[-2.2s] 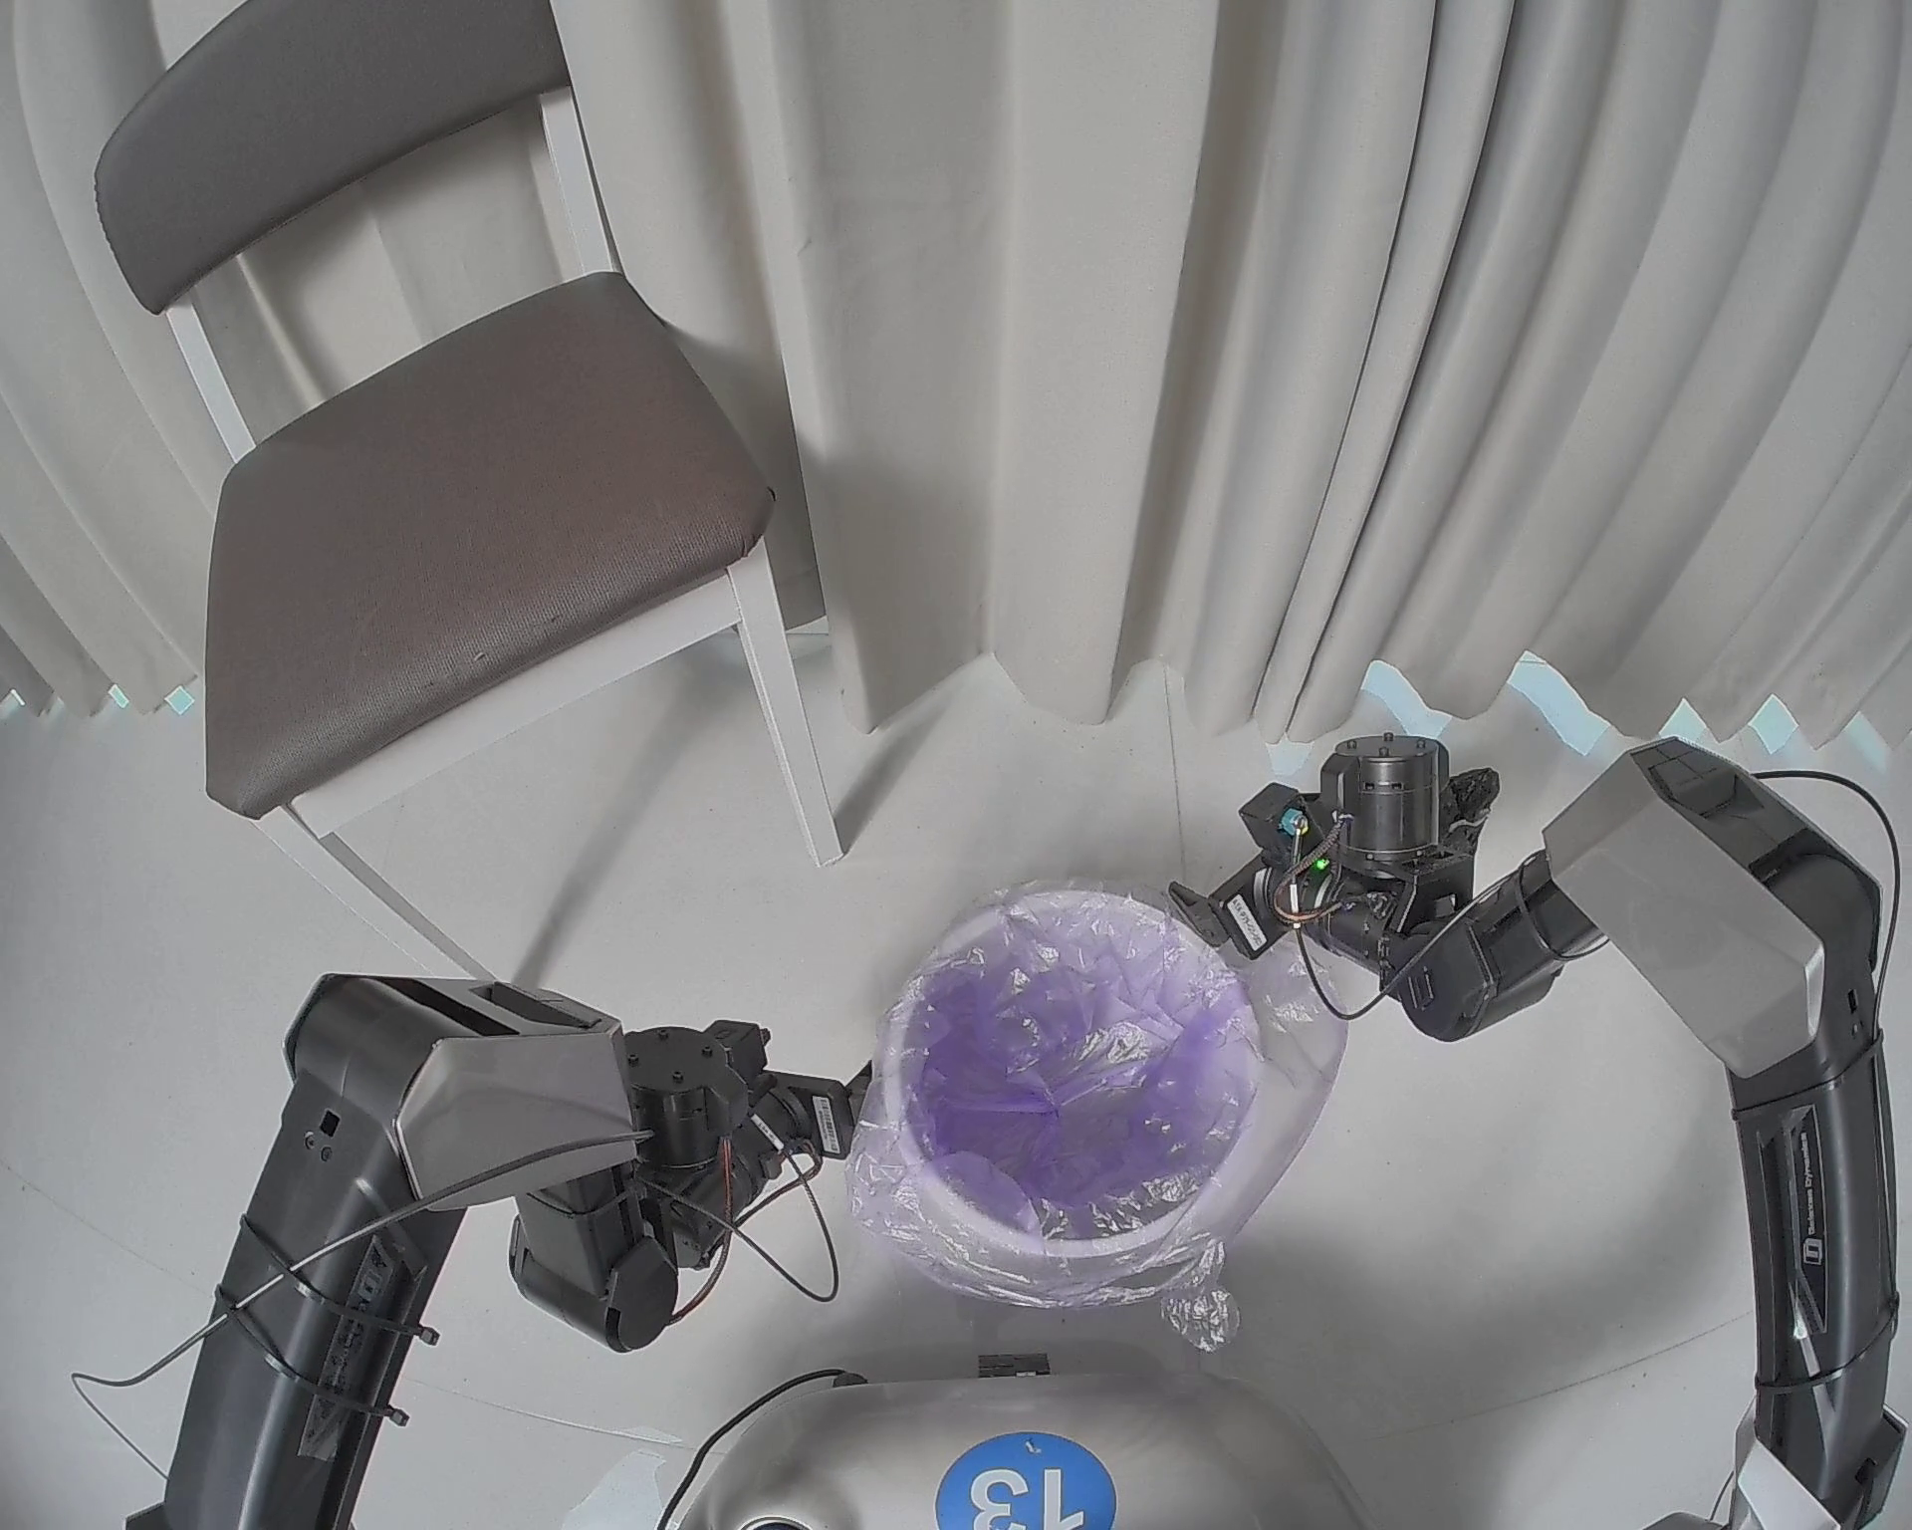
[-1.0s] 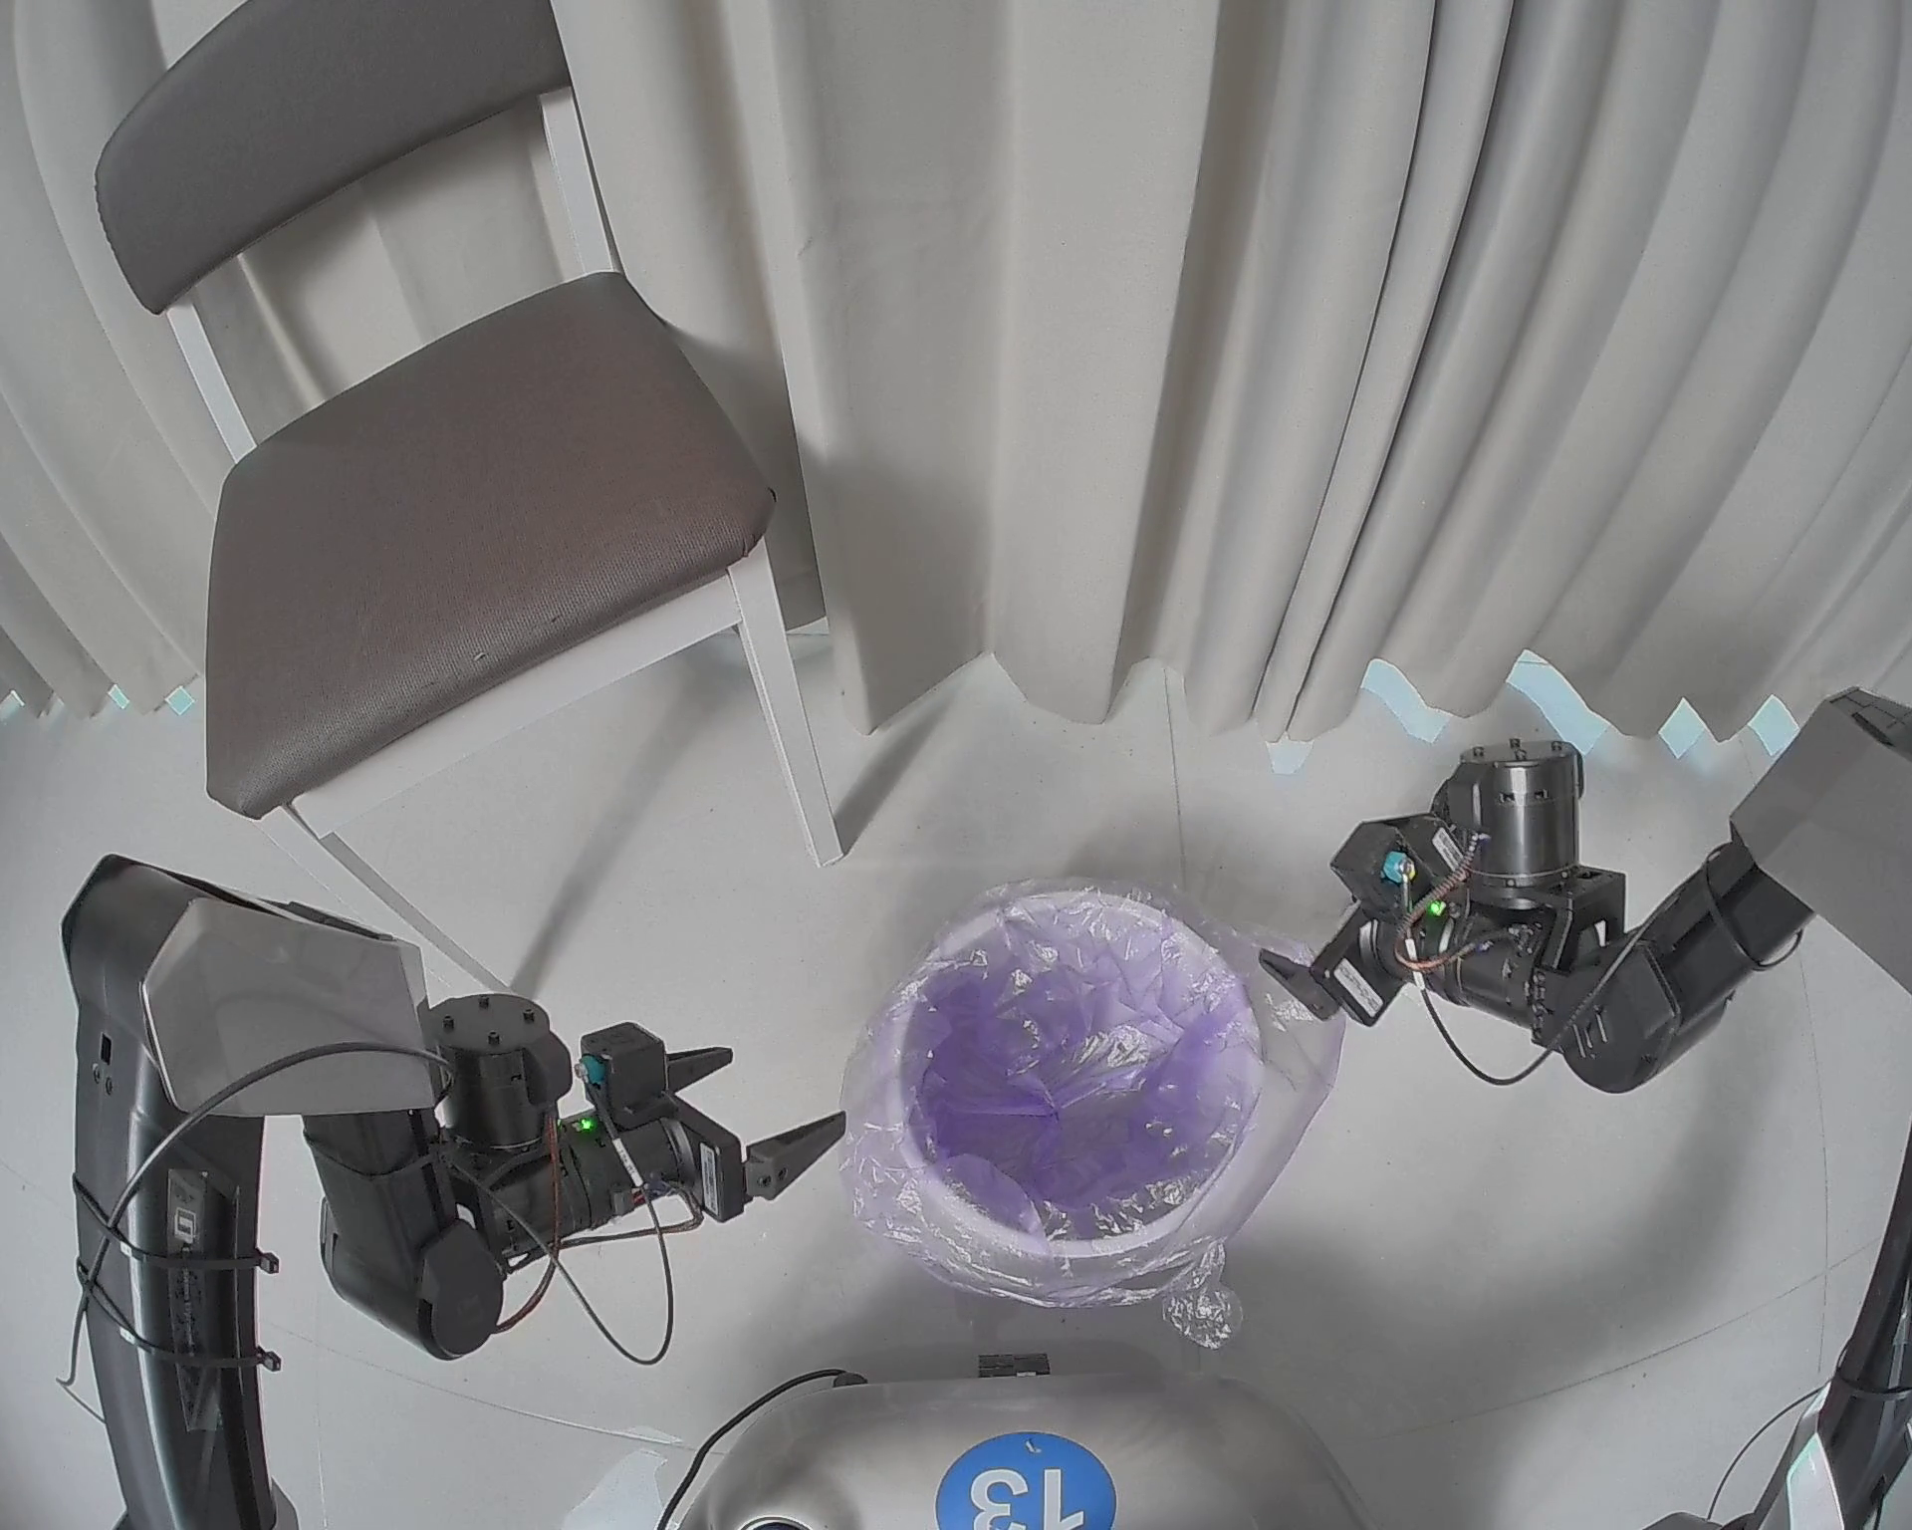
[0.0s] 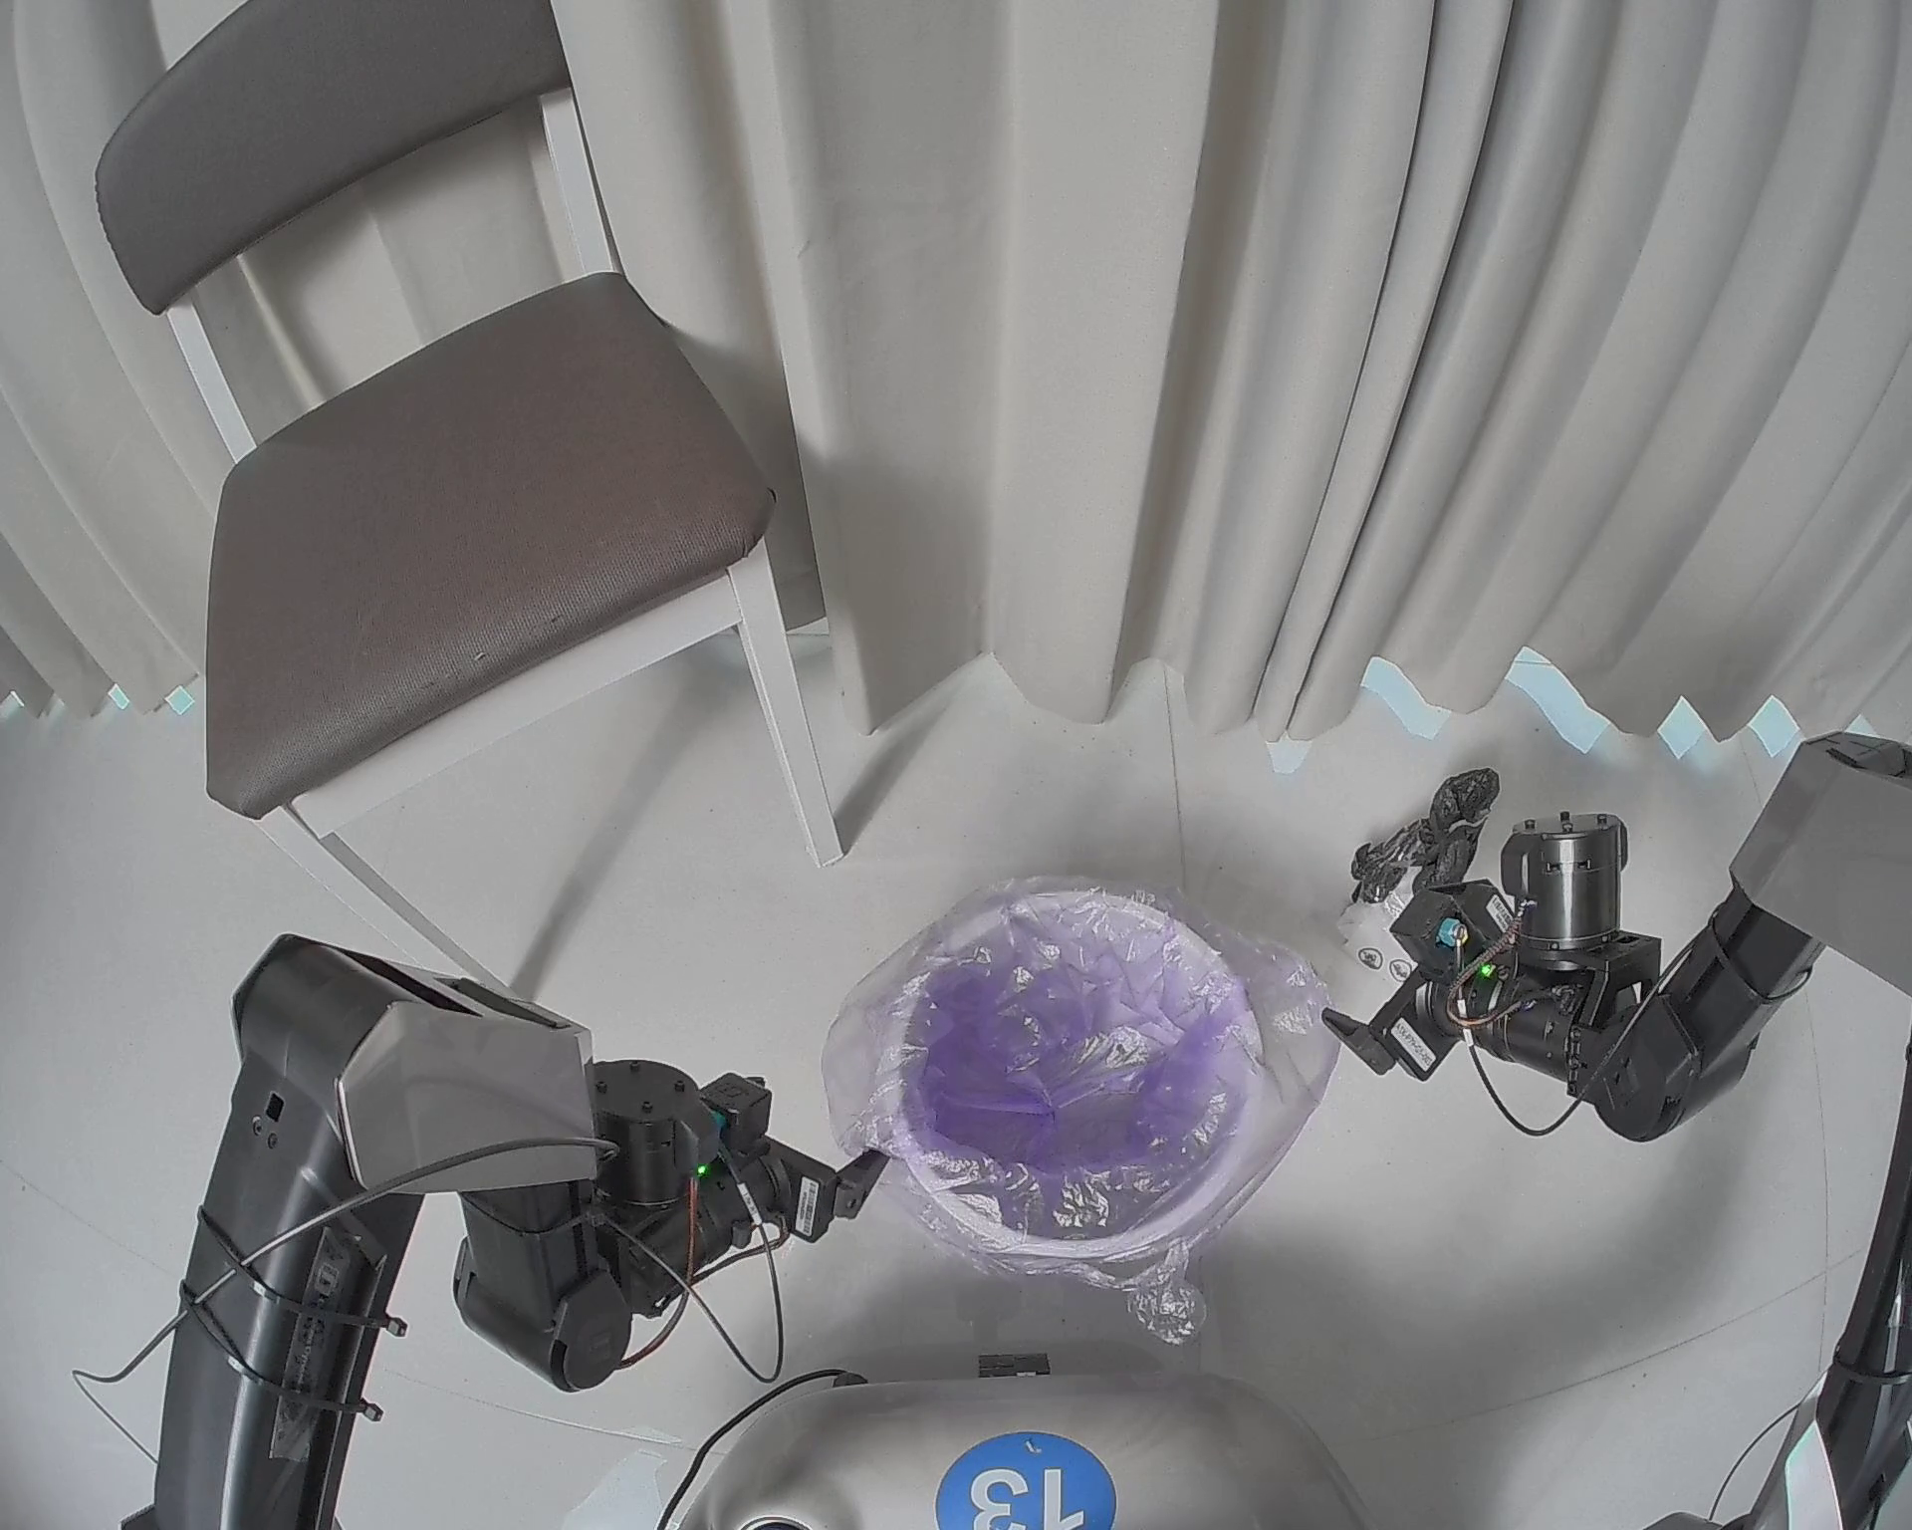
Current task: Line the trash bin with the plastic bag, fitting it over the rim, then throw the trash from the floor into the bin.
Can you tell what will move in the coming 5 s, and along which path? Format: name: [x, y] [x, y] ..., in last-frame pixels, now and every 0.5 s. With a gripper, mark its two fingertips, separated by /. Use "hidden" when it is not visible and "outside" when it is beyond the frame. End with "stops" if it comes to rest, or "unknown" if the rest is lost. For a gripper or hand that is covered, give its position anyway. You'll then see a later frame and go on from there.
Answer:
robot's left gripper: [767, 1087]/[888, 1145] [780, 1082]/[902, 1134] [762, 1071]/[884, 1120] [767, 1094]/[887, 1145] [768, 1108]/[879, 1183] [708, 1033]/[821, 1111] [782, 1024]/[901, 1074] [775, 1019]/[894, 1060] [708, 946]/[834, 983] [687, 902]/[817, 936] [686, 897]/[816, 932]
robot's right gripper: [1330, 1010]/[1420, 901] [1298, 1035]/[1386, 928] [1231, 1003]/[1322, 915] [1219, 1034]/[1307, 949] [1295, 977]/[1388, 877] [1271, 947]/[1372, 832] [1189, 985]/[1289, 857] [1109, 1063]/[1192, 924] [1104, 1224]/[1145, 1075] [1097, 1226]/[1134, 1083] [1106, 1201]/[1122, 1138]

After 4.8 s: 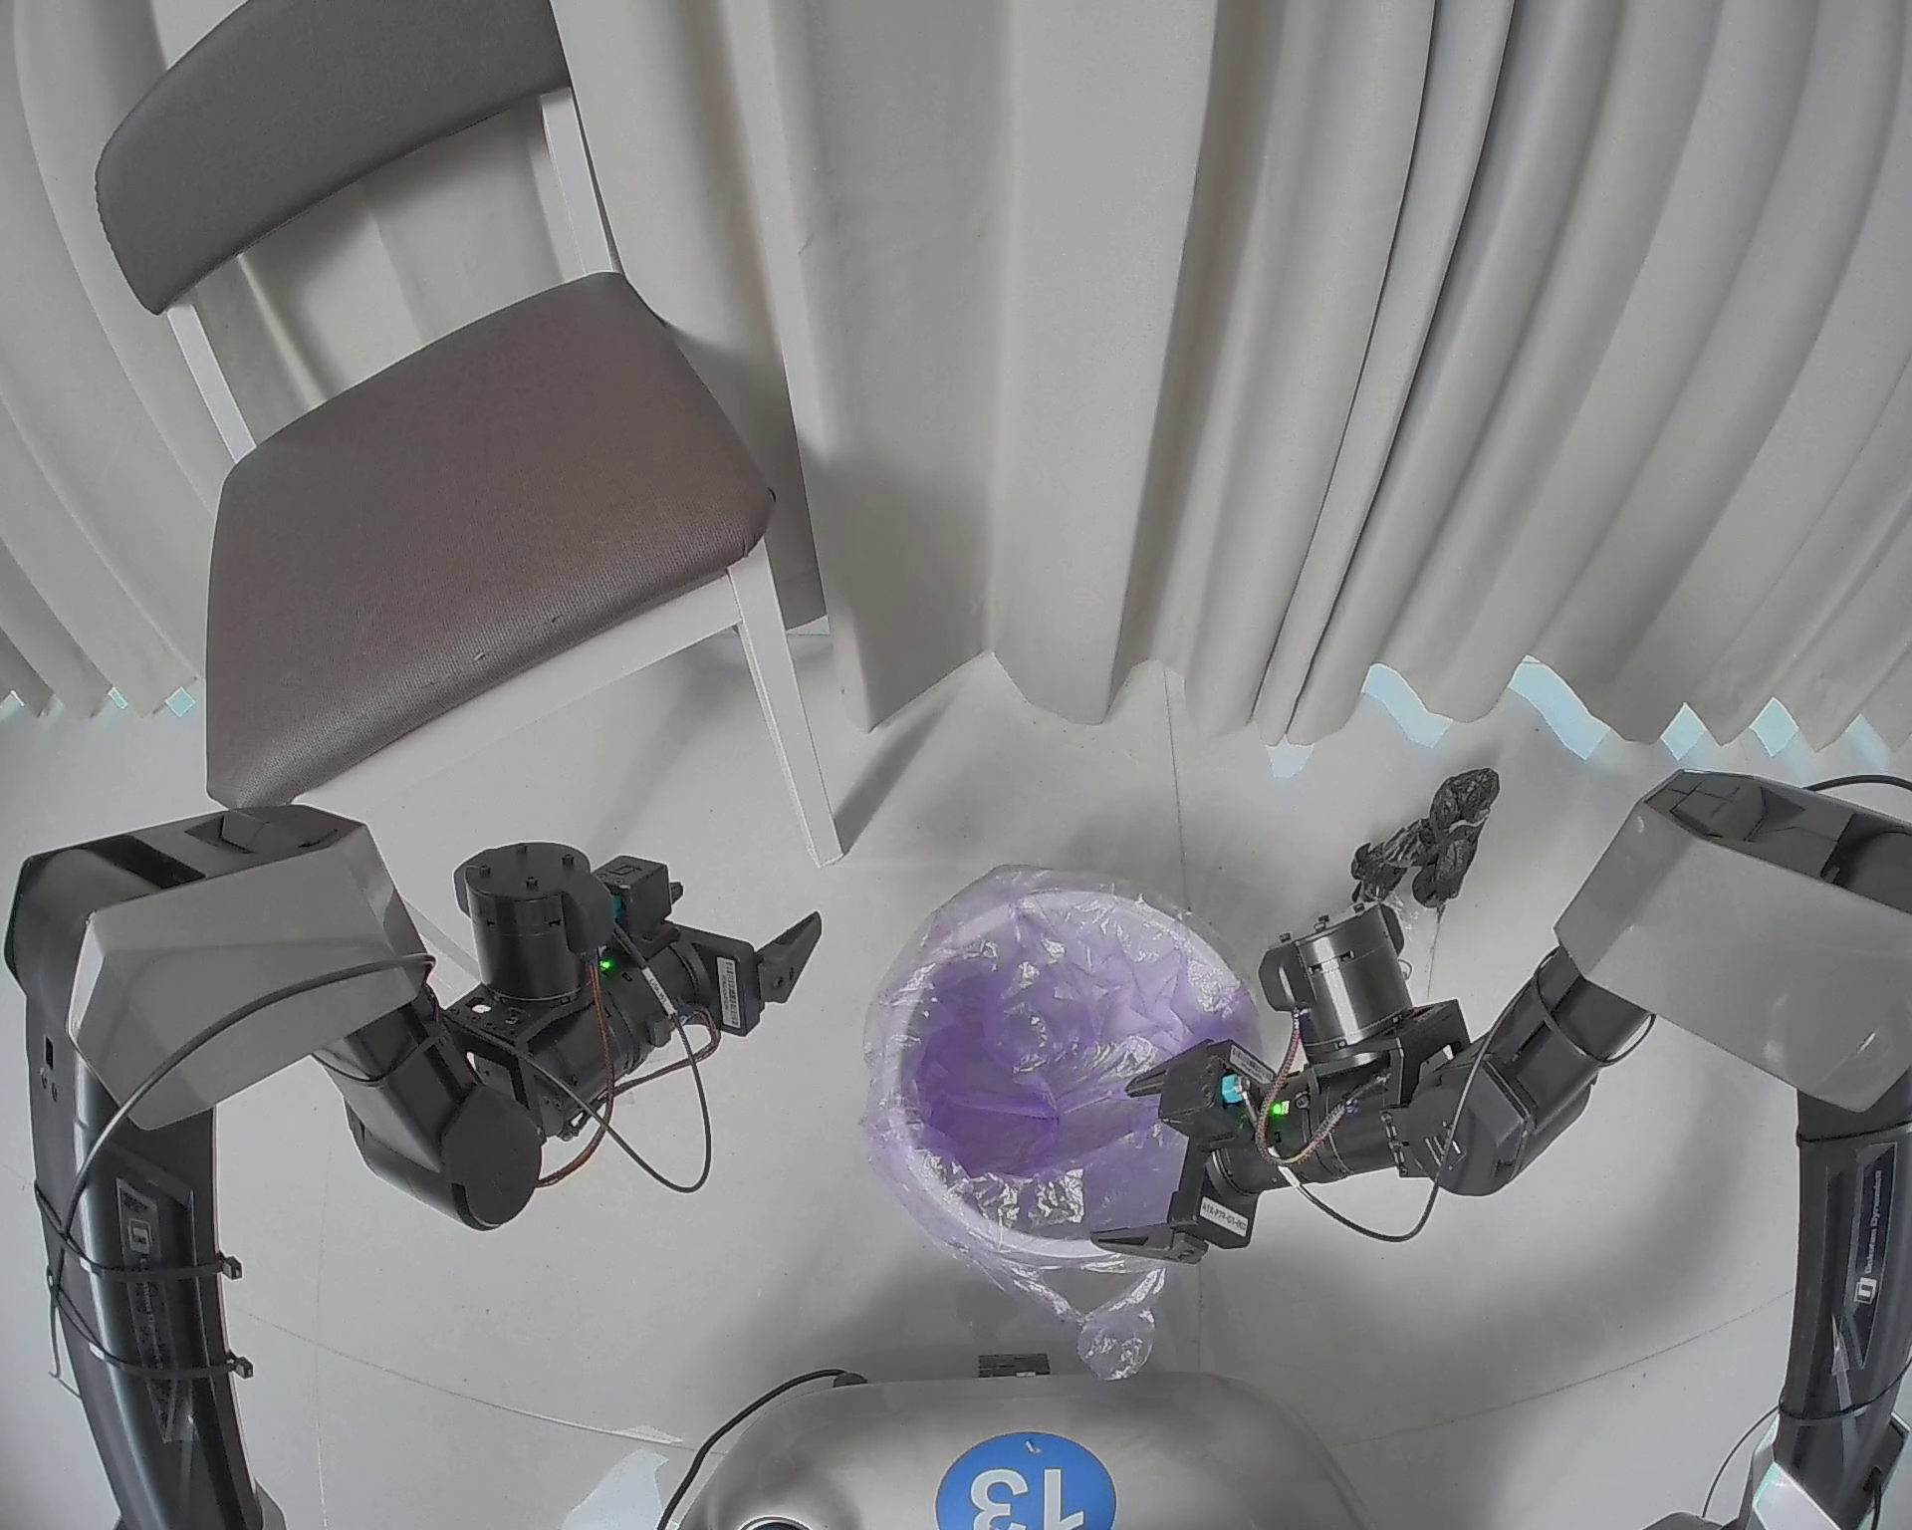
white round trash bin: [1070, 1076] [1074, 1073] [1079, 1073] [1079, 1065] [1070, 1030] [1070, 1009] [1070, 988] [1069, 971] stops
purple plastic bag: [1061, 1082] [1064, 1088] [1062, 1102] [1053, 1091] [1049, 1051] [1052, 1029] [1055, 1007] [1057, 988] [1052, 983] stops
robot's right gripper: [1096, 1236]/[1131, 1098] [1119, 1183]/[1120, 1177] [1114, 1253]/[1116, 1246] [1114, 1282]/[1116, 1275] [1124, 1186]/[1126, 1179] [1175, 1102]/[1177, 1096] [1210, 1119]/[1212, 1113] [1188, 1096]/[1191, 1091] [1178, 1106]/[1194, 1071] [1202, 1146]/[1262, 1017] [1236, 1073]/[1303, 948]

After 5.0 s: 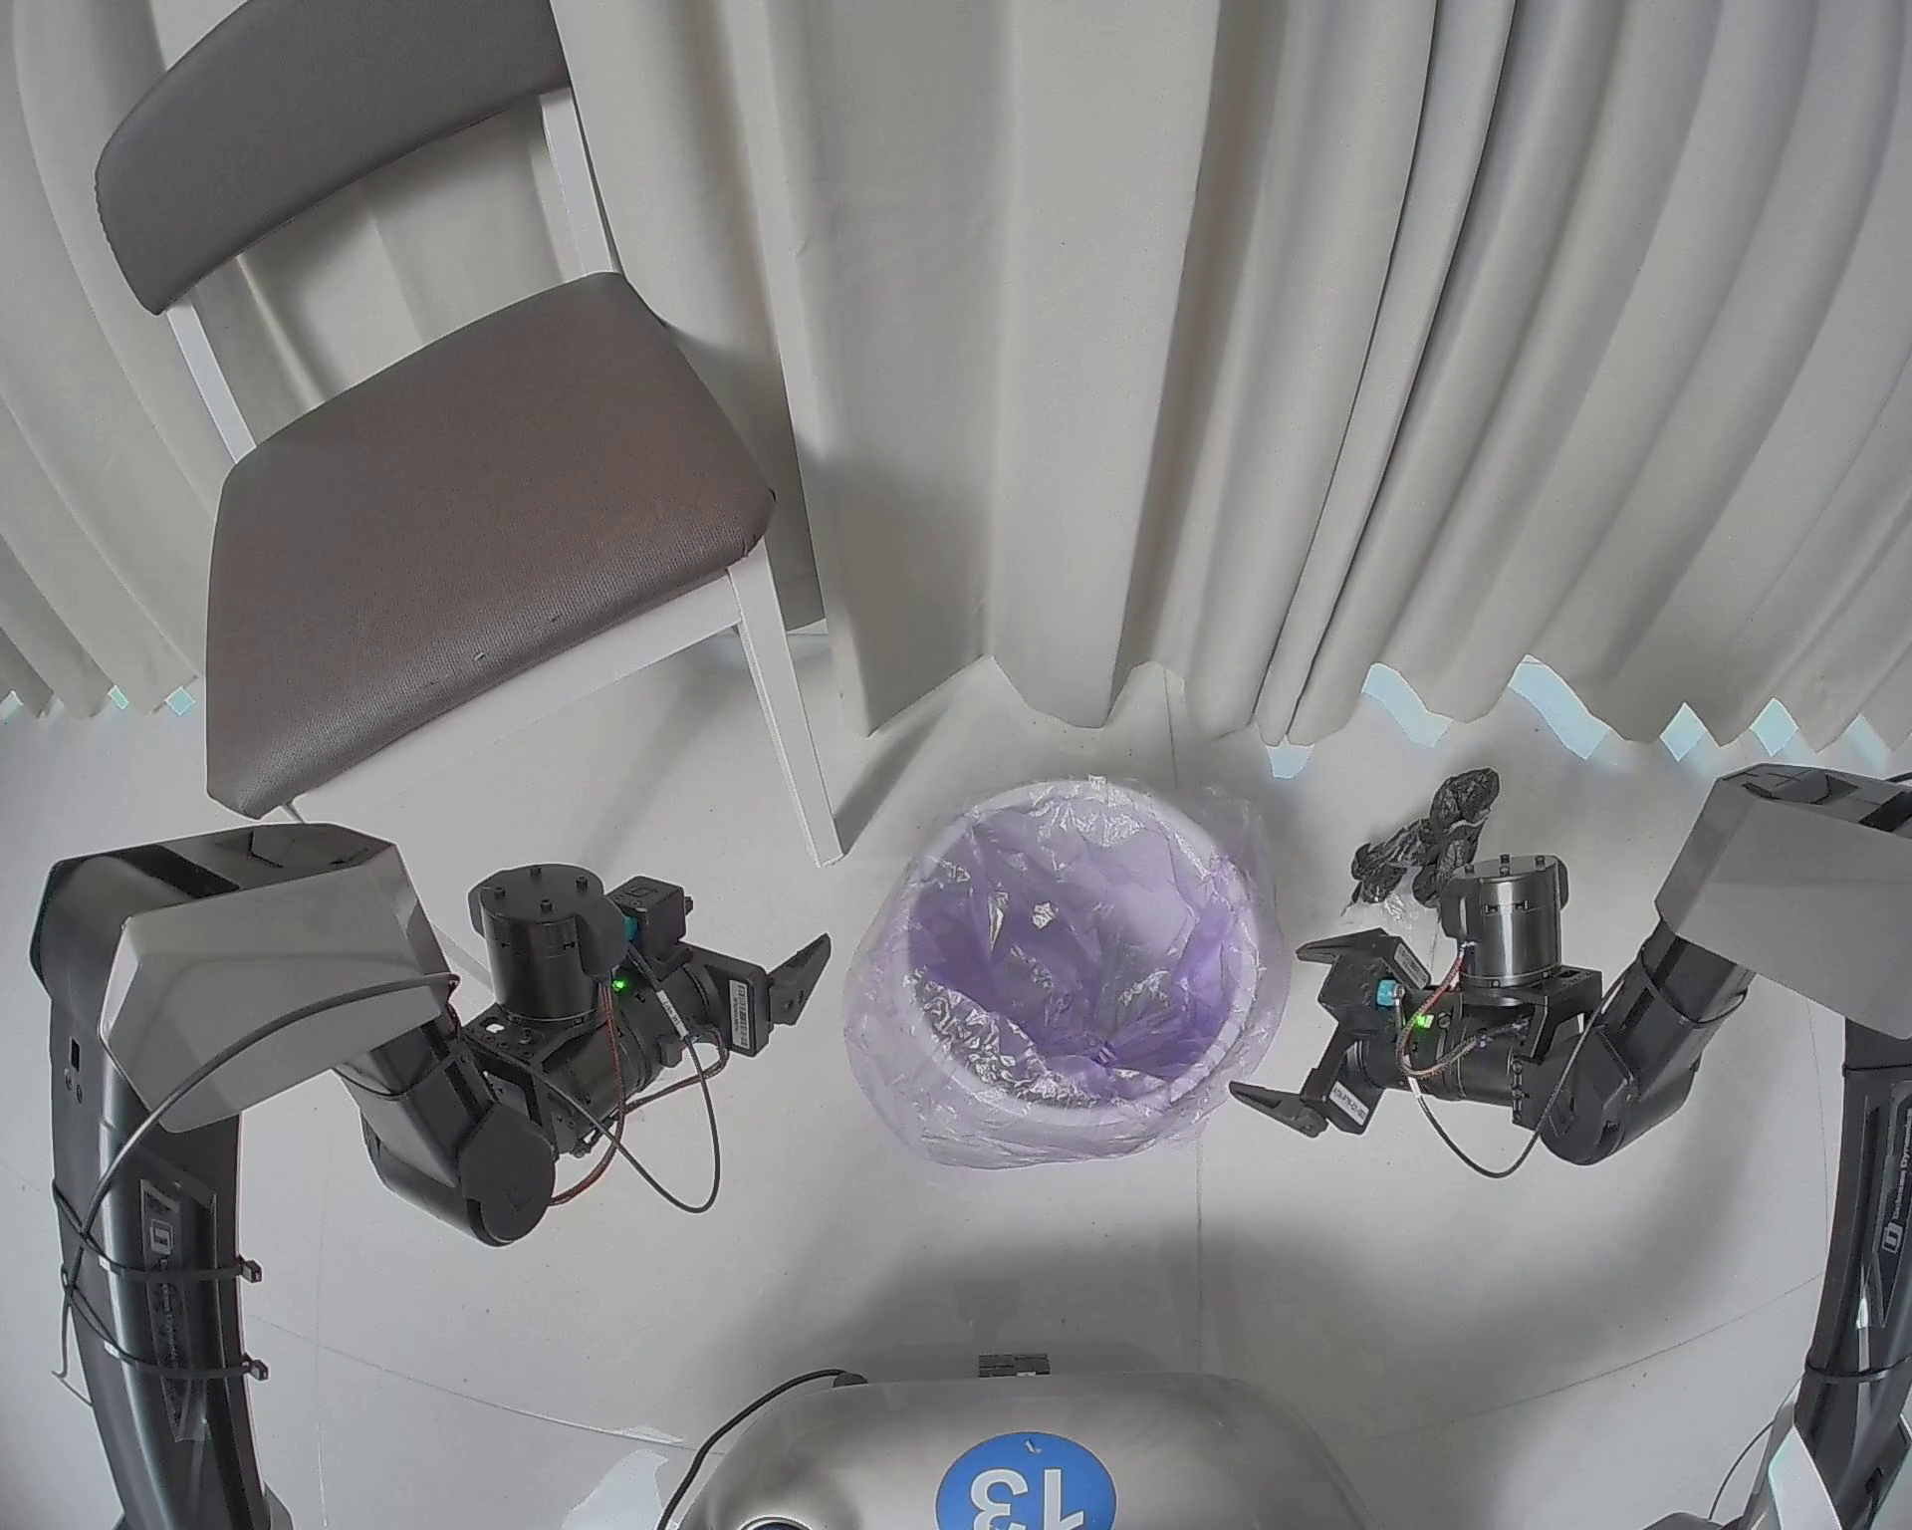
robot's left gripper: [695, 913]/[825, 954] [696, 918]/[825, 959] [700, 923]/[829, 965] [699, 924]/[828, 966] [713, 938]/[842, 985] [719, 948]/[848, 997] [714, 951]/[842, 1004] [701, 937]/[829, 989] [713, 956]/[839, 1010] [751, 1020]/[866, 1096] [816, 1078]/[923, 1159]
robot's right gripper: [1236, 1073]/[1303, 948] [1291, 978]/[1364, 869] [1235, 980]/[1310, 875] [1225, 1028]/[1296, 924] [1213, 979]/[1287, 844] [1087, 980]/[1163, 841] [990, 1049]/[1062, 910] [967, 1103]/[1033, 960] [983, 1111]/[1047, 978] [995, 1148]/[1056, 1011] [1099, 1093]/[1173, 939]

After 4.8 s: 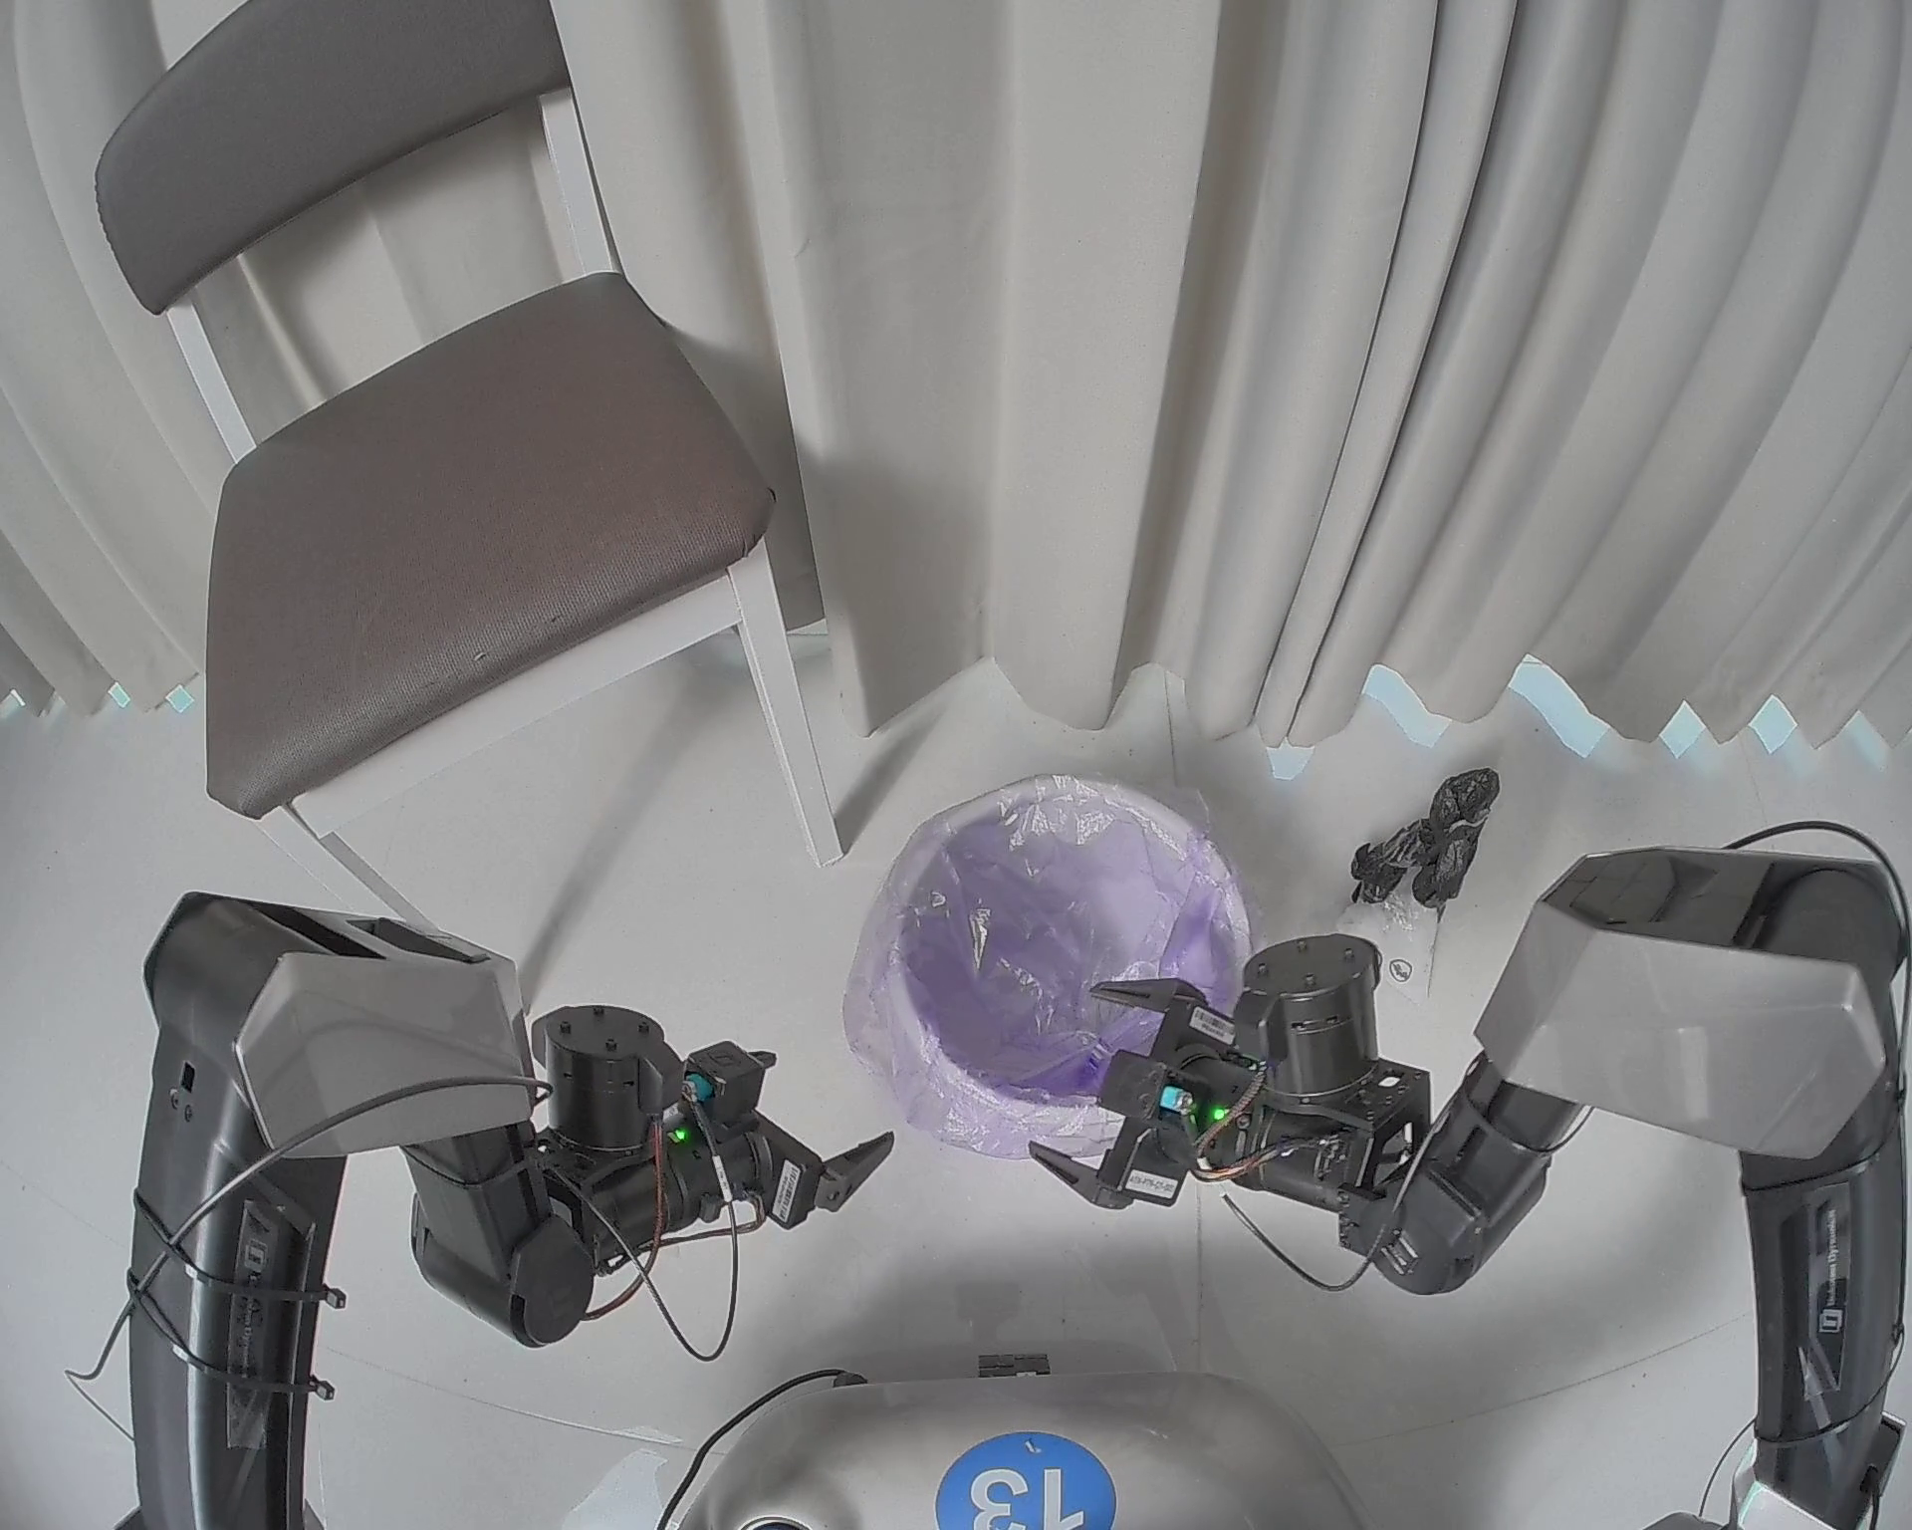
robot's left gripper: [784, 1072]/[893, 1153] [842, 1066]/[948, 1141] [838, 996]/[946, 1061] [780, 1046]/[888, 1120] [681, 922]/[800, 997] [738, 860]/[853, 924] [803, 903]/[911, 963] [761, 907]/[872, 967] [711, 848]/[840, 920] [844, 742]/[990, 834] [964, 801]/[1096, 890]
robot's right gripper: [1043, 1139]/[1106, 990] [1194, 1037]/[1284, 880] [1311, 1034]/[1409, 872] [1333, 1023]/[1436, 871] [1405, 993]/[1513, 868] [1439, 967]/[1548, 851] [1492, 895]/[1602, 801] [1500, 890]/[1607, 797] [1518, 897]/[1622, 799] [1546, 885]/[1651, 787] [1559, 886]/[1662, 790]

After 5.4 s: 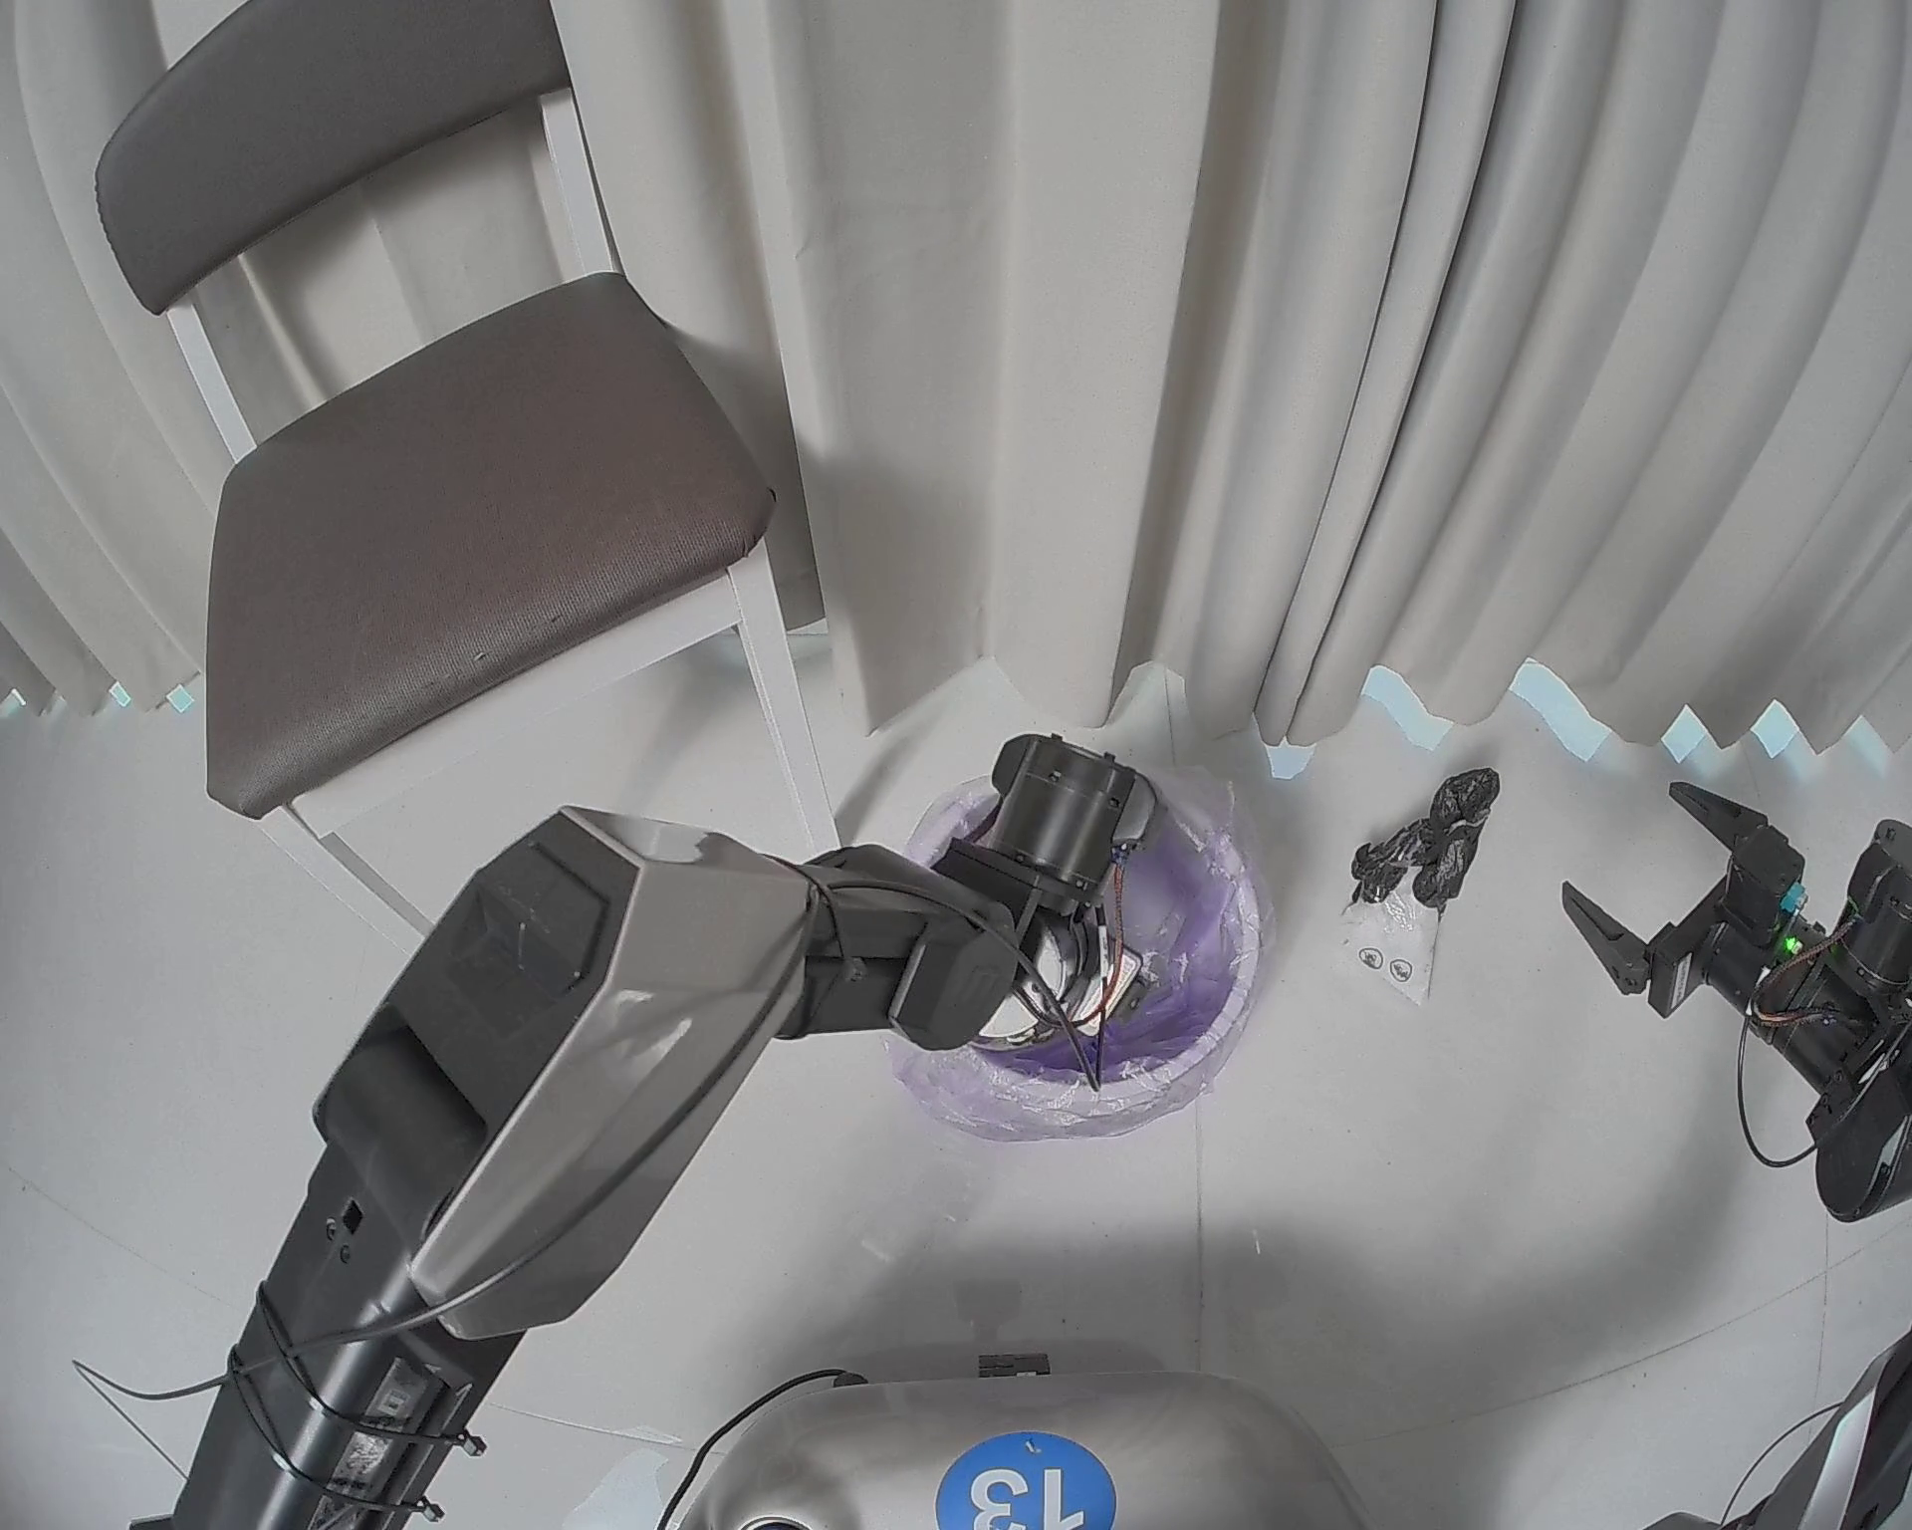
robot's left gripper: [999, 911]/[1120, 993] [982, 907]/[1100, 975] [978, 916]/[1095, 980] [992, 832]/[1126, 891] [976, 755]/[1141, 817] [815, 562]/[1028, 599] [461, 563]/[674, 568] [174, 670]/[345, 662] [106, 713]/[252, 715] [122, 729]/[269, 740] [153, 754]/[305, 773]
robot's right gripper: [1573, 888]/[1676, 796] [1563, 912]/[1663, 813] [1563, 924]/[1660, 822] [1551, 954]/[1639, 836] [1596, 992]/[1666, 851] [1665, 794]/[1726, 713] [1727, 687]/[1812, 692] [1764, 683]/[1854, 690] [1669, 516]/[1780, 517] [1569, 605]/[1682, 603] [1548, 742]/[1659, 733]

